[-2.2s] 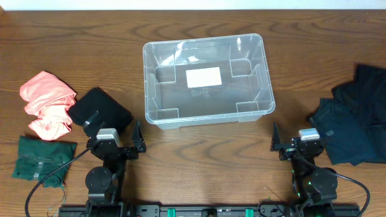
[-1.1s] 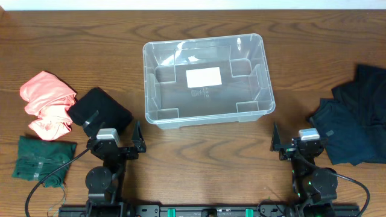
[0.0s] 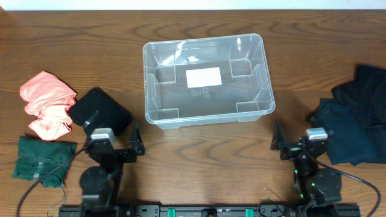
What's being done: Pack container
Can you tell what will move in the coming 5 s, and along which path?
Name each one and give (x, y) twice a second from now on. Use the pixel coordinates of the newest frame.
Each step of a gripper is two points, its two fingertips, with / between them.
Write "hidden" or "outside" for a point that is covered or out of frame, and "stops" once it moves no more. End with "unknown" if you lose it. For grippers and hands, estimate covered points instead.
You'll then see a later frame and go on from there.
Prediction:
clear plastic bin: (207, 81) (207, 81) (206, 81) (200, 81) (192, 81) stops
folded navy garment: (341, 131) (341, 131) (341, 131) (341, 131) (341, 131) (341, 131) (341, 131) (341, 131) (340, 131) (336, 115) (289, 96)
robot's left gripper: (105, 119)/(139, 120) (92, 105)/(130, 102) (100, 102)/(135, 97) stops
robot's right gripper: (277, 121)/(311, 118) (285, 85)/(322, 83) (285, 77)/(295, 76) (261, 73)/(274, 71) (254, 74)/(270, 71) (303, 107)/(337, 107) (310, 128)/(341, 128) (318, 131)/(347, 133) (323, 131)/(335, 133) (328, 123)/(328, 123) (287, 44)/(287, 44)

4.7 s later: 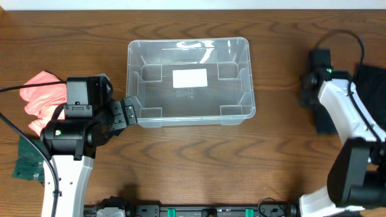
folded navy garment: (333, 104) (259, 90) (198, 80) (186, 83) (174, 86) (169, 87) (169, 87) (169, 87) (169, 87) (169, 87) (167, 86)
large black garment: (367, 112) (367, 112) (367, 112) (367, 112) (367, 112) (367, 112) (367, 111) (353, 103) (285, 66) (225, 63) (201, 85)
robot's left gripper: (100, 104)/(135, 99) (93, 105)/(129, 98) (65, 116)/(98, 98) stops
robot's right gripper: (322, 97)/(322, 97) (244, 46)/(244, 46) (180, 74)/(183, 71) (182, 73)/(206, 55) (326, 72)/(362, 76) (339, 119)/(370, 125) (354, 121)/(382, 127) (361, 124)/(361, 124) (326, 73)/(326, 72) (236, 69)/(236, 69) (211, 97)/(211, 97)

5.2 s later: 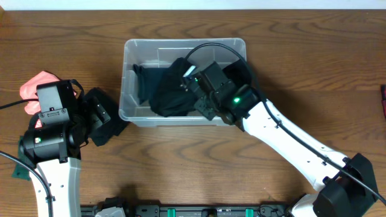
large black garment: (198, 87) (192, 92) (191, 92) stops
red plaid shirt: (385, 102) (385, 102) (385, 102) (385, 102) (385, 102) hidden hidden hidden hidden hidden (334, 37)
robot's right gripper: (200, 99)/(202, 97) (191, 117)/(203, 101) (201, 81)/(206, 76) (214, 111)/(217, 108) (212, 104)/(220, 99) (289, 61)/(326, 57) (354, 110)/outside (378, 128)/outside outside outside (339, 35)/(348, 35)

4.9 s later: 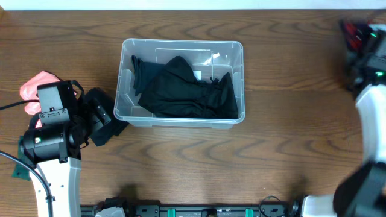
clear plastic bin: (180, 83) (180, 83) (180, 83) (180, 83) (180, 83) (181, 83) (182, 83) (184, 83) (188, 83) stops
large black garment: (188, 92) (188, 92) (188, 92) (188, 92) (188, 92) (189, 92) (189, 93) (191, 93) (196, 94) stops
red plaid shirt: (365, 39) (208, 27) (195, 40) (182, 53) (169, 66) (171, 68) (173, 70) (175, 72) (177, 73) stops
robot's left gripper: (67, 119)/(100, 101) (67, 119)/(100, 101) (67, 119)/(100, 101) (67, 119)/(100, 102) (68, 119)/(100, 101) (69, 119)/(102, 101) (69, 119)/(102, 101) (69, 119)/(102, 101) (60, 117)/(92, 98) (65, 125)/(88, 105) (94, 117)/(102, 109)
robot's right gripper: (362, 52)/(371, 53) (211, 43)/(216, 39) (171, 84)/(175, 77) (165, 79)/(175, 61) (158, 59)/(162, 55) (157, 73)/(165, 65) (210, 83)/(217, 78) (237, 97)/(243, 94) (223, 80)/(246, 67) (271, 66)/(305, 58) (272, 66)/(306, 58)

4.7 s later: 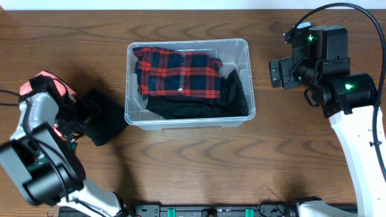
folded black garment: (100, 115) (98, 109) (144, 93) (224, 69) (227, 85) (227, 87) stops
folded green garment: (43, 160) (43, 160) (43, 160) (43, 160) (43, 160) (43, 160) (44, 160) (44, 160) (50, 155) (78, 129) (106, 104)
robot's left gripper: (82, 123)/(102, 104) (97, 112)/(97, 111) (111, 64)/(113, 64) (222, 72)/(224, 73) (209, 88)/(232, 94) (128, 64)/(161, 63) (56, 105)/(86, 85) (24, 161)/(32, 127) (22, 180)/(23, 148) (35, 158)/(36, 152) (55, 118)/(55, 115)
robot's right gripper: (271, 66)/(306, 58) (272, 67)/(306, 58) (280, 64)/(316, 59) (297, 64)/(334, 64) (296, 64)/(334, 65) (248, 63)/(260, 57) (218, 86)/(229, 80) (224, 70)/(244, 57) (230, 74)/(252, 61) (231, 74)/(252, 62) (236, 72)/(257, 61)

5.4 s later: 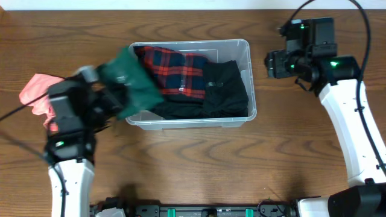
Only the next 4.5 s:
folded green garment: (128, 83) (186, 86) (200, 87) stops
pink garment: (55, 101) (55, 101) (55, 101) (55, 101) (55, 101) (55, 101) (69, 95) (71, 59) (116, 72) (161, 84)
robot's left gripper: (129, 79)/(131, 79) (200, 76)/(202, 77) (183, 83)/(206, 89) (100, 84)/(133, 79) (15, 104)/(37, 81) (31, 104)/(44, 84) (56, 82)/(56, 82) (62, 43)/(63, 42) (163, 54)/(164, 54) (161, 74)/(162, 74)
robot's right gripper: (267, 61)/(289, 59) (268, 66)/(291, 64) (235, 68)/(252, 60) (198, 83)/(208, 75) (194, 87)/(210, 75) (219, 73)/(241, 59) (225, 72)/(246, 59) (252, 65)/(277, 58) (253, 70)/(278, 63) (253, 73)/(278, 66)

